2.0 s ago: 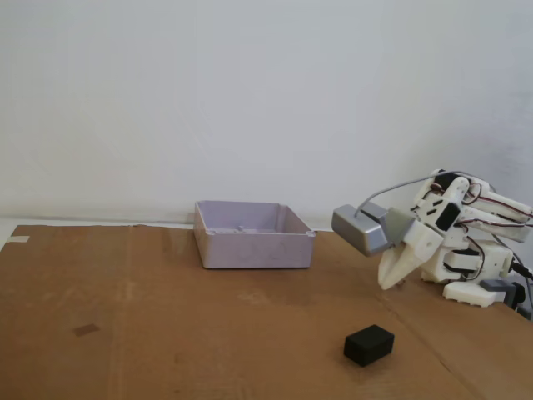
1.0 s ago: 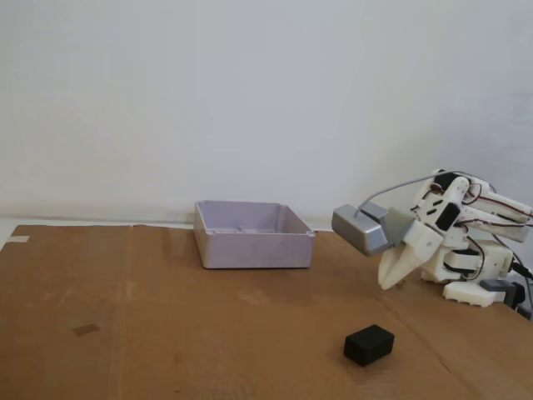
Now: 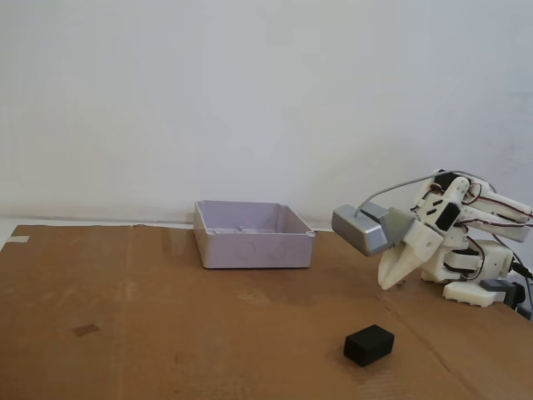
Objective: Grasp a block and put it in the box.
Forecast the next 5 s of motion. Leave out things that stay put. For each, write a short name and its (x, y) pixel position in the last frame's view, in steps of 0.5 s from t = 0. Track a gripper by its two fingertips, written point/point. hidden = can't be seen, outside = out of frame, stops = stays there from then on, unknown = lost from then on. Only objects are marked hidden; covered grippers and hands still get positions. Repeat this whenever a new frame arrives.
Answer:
gripper: (380, 285)/(380, 285) (380, 285)/(380, 285) (377, 287)/(377, 287) (373, 267)/(373, 267) (368, 243)/(368, 243) (373, 241)/(373, 241) (376, 237)/(376, 237) (371, 246)/(371, 246) (375, 254)/(375, 254) (378, 269)/(378, 269) (377, 279)/(377, 279)

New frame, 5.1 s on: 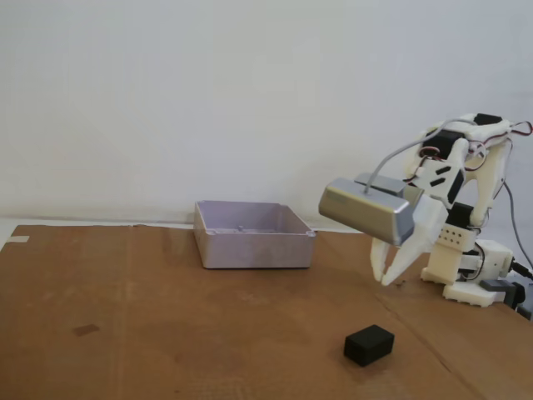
gripper: (375, 280)/(375, 280) (382, 297)/(382, 297) (384, 308)/(381, 306) (382, 311)/(358, 293) (390, 321)/(358, 302) (390, 329)/(358, 313) (384, 335)/(351, 319) (383, 342)/(349, 328) (383, 352)/(348, 343) (381, 360)/(346, 353) (376, 361)/(340, 353)

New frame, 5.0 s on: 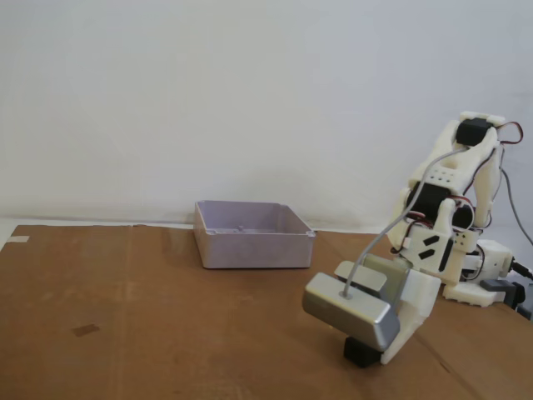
black block: (368, 346) (368, 346) (367, 345) (366, 345) (366, 345) (362, 341) (341, 321) (303, 287) (287, 217) (273, 172) (263, 160)
gripper: (376, 361)/(340, 353) (375, 362)/(348, 357) (373, 362)/(349, 357) (370, 362)/(357, 359) (370, 362)/(357, 359) (369, 359)/(356, 355) (345, 339)/(331, 332) (296, 296)/(283, 284) (282, 220)/(269, 205) (264, 172)/(254, 155) (253, 160)/(244, 144)

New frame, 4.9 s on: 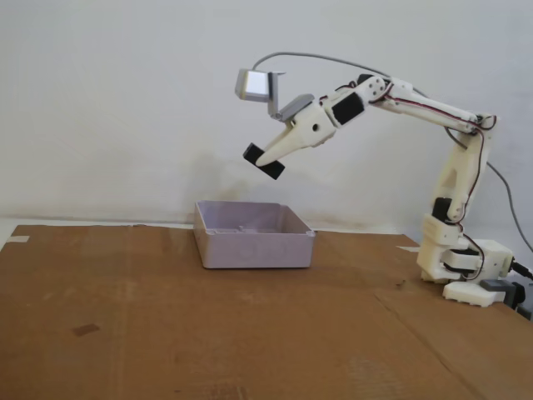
black block: (264, 162) (261, 154) (268, 173) (273, 193) (271, 190) (263, 190) (255, 198) (258, 209) (259, 217) (259, 224) (259, 227)
gripper: (254, 162)/(245, 146) (252, 154)/(245, 139) (258, 172)/(250, 159) (262, 194)/(253, 182) (263, 190)/(255, 178) (252, 189)/(244, 176) (245, 201)/(236, 189) (250, 212)/(241, 201) (250, 221)/(240, 211) (249, 229)/(240, 219) (250, 230)/(240, 220)

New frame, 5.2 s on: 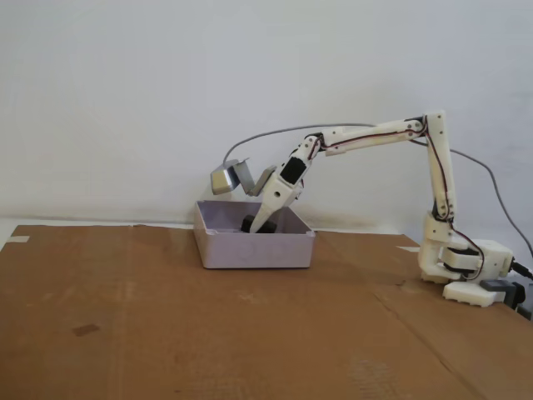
black block: (259, 227) (258, 238) stops
gripper: (250, 230)/(239, 219) (250, 232)/(238, 220) (250, 232)/(232, 215) (238, 219)/(216, 194) (235, 214)/(219, 194) (223, 190)/(222, 190) (221, 187)/(221, 187) (219, 189)/(219, 189) (217, 195)/(217, 195) (217, 194)/(217, 194) (227, 153)/(227, 153)

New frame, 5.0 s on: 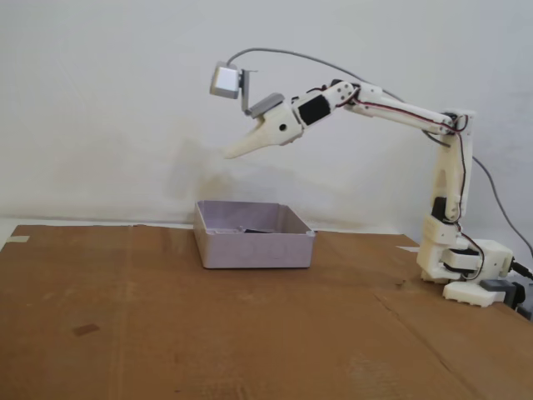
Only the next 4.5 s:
gripper: (226, 153)/(226, 153) (255, 166)/(255, 166) (283, 160)/(283, 160) (306, 159)/(306, 159) (322, 178)/(322, 178) (330, 189)/(330, 189) (337, 203)/(337, 203) (339, 211)/(339, 211) (341, 230)/(341, 229) (344, 242)/(344, 242)

